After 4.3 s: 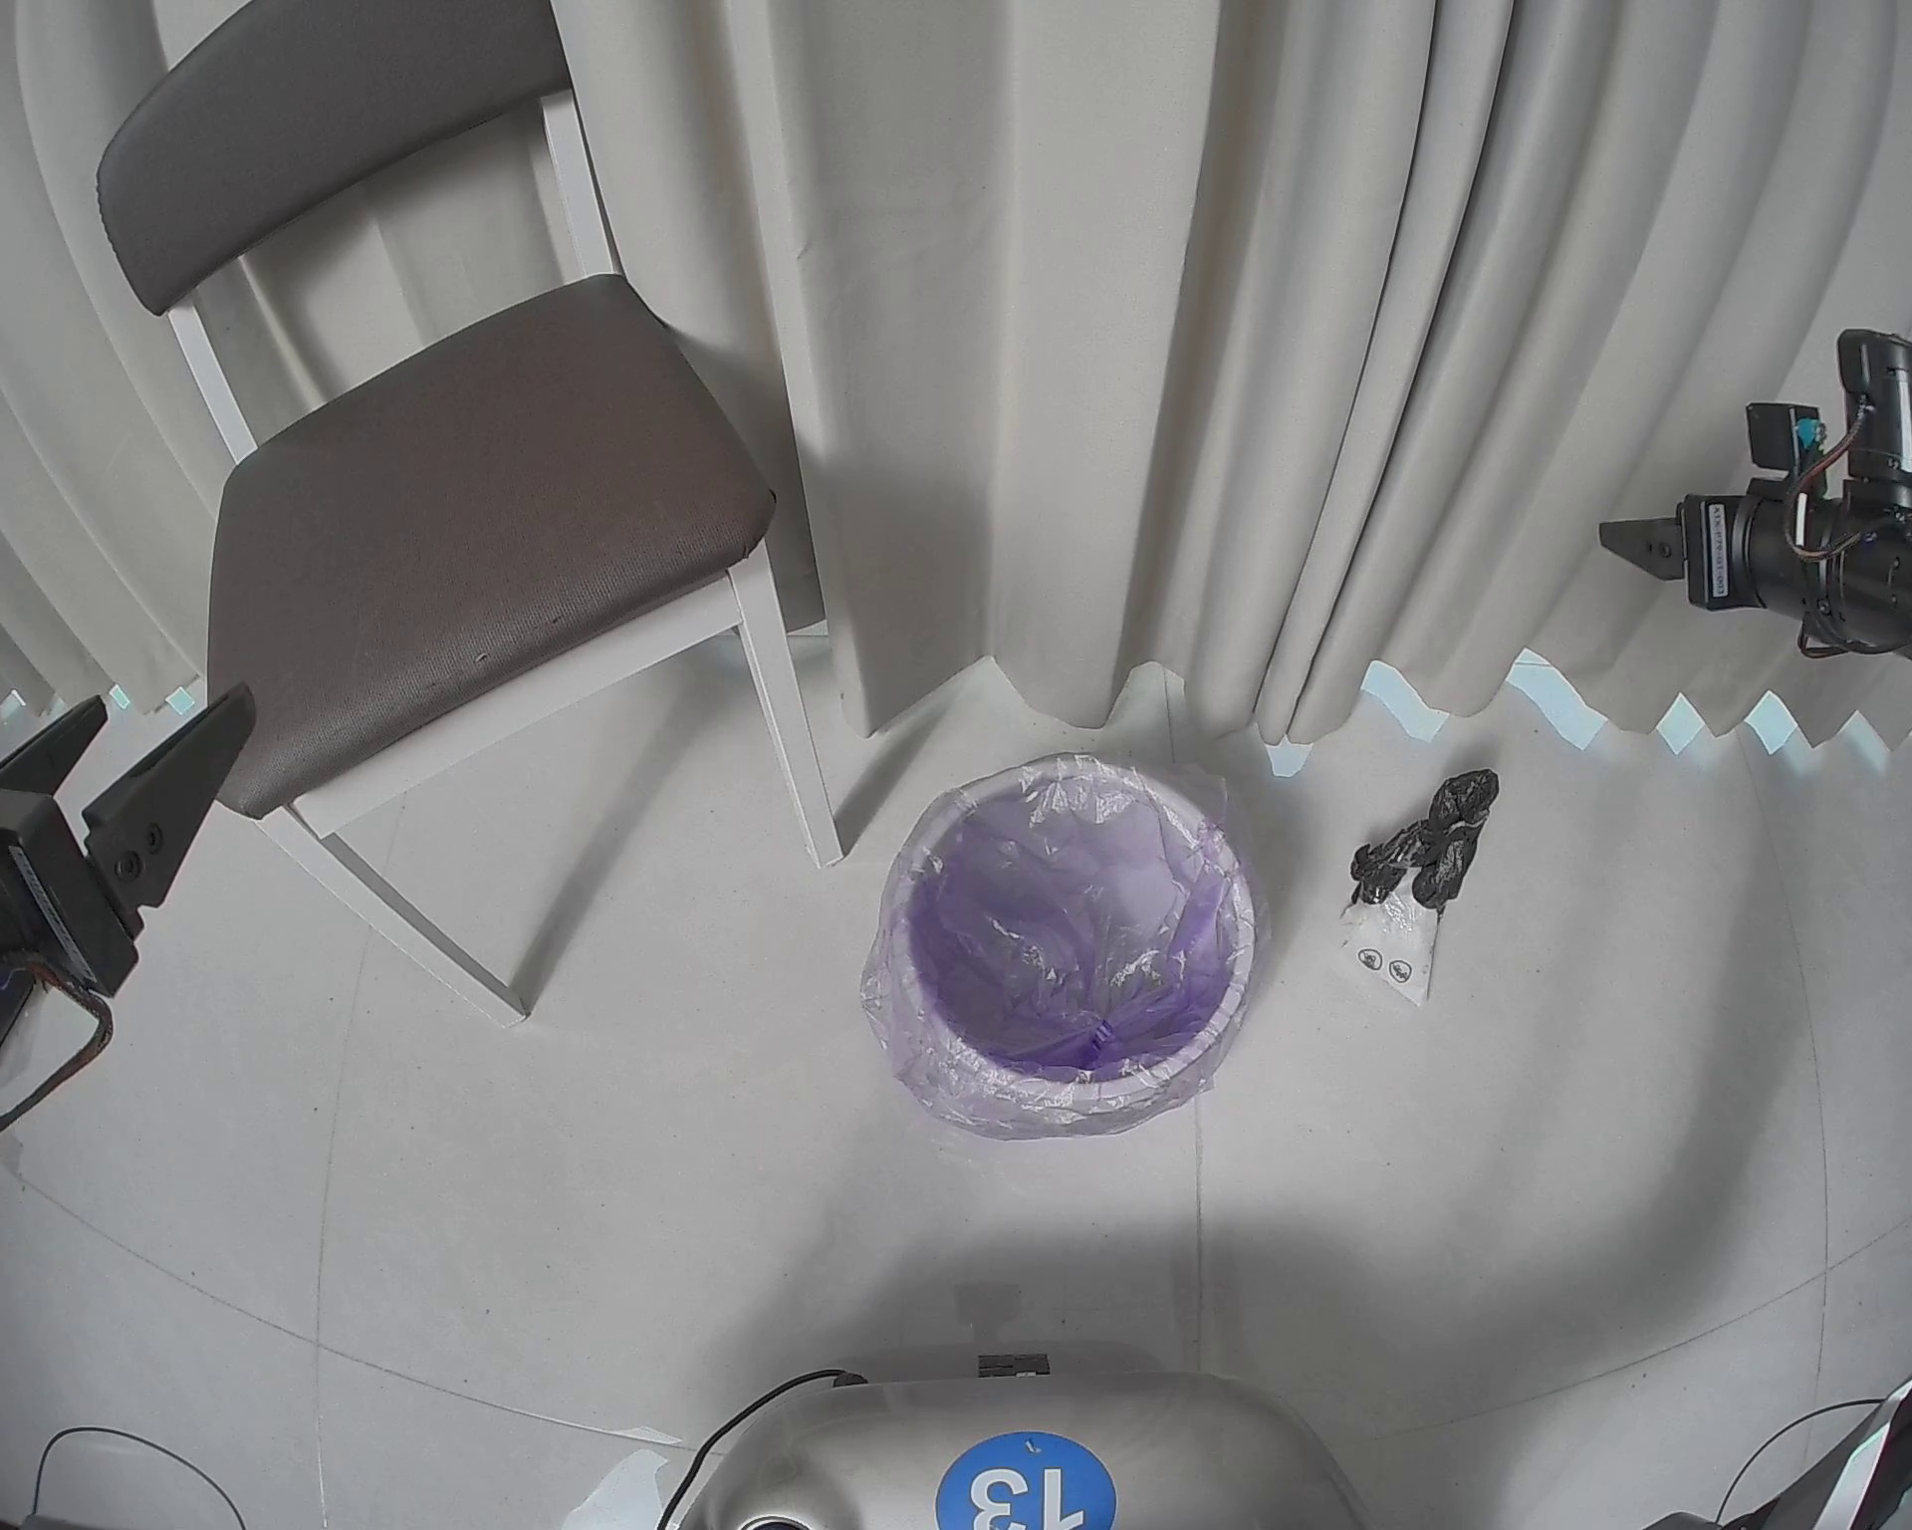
crumpled black and white plastic trash: [1413, 882] [1413, 882] [1413, 882] [1413, 882] [1413, 882] [1413, 882] [1413, 882] [1413, 882] [1413, 882] [1421, 860] [1459, 753]
robot's left gripper: [111, 719]/[257, 724] [139, 745]/[290, 760] [176, 783]/[331, 814] [199, 800]/[358, 838] [204, 806]/[365, 846] [208, 819]/[369, 864] [208, 822]/[369, 869] [212, 828]/[374, 878] [220, 837]/[385, 895] [235, 851]/[402, 911] [265, 827]/[430, 855]
robot's right gripper: [1602, 546]/[1716, 542] [1546, 693]/[1657, 688] [1567, 750]/[1679, 737] [1471, 787]/[1580, 777] [1443, 771]/[1537, 798] [1433, 774]/[1520, 802] [1434, 753]/[1516, 789] [1425, 790]/[1506, 825] [1410, 828]/[1489, 861] [1443, 862]/[1452, 866] [1510, 749]/[1514, 751]

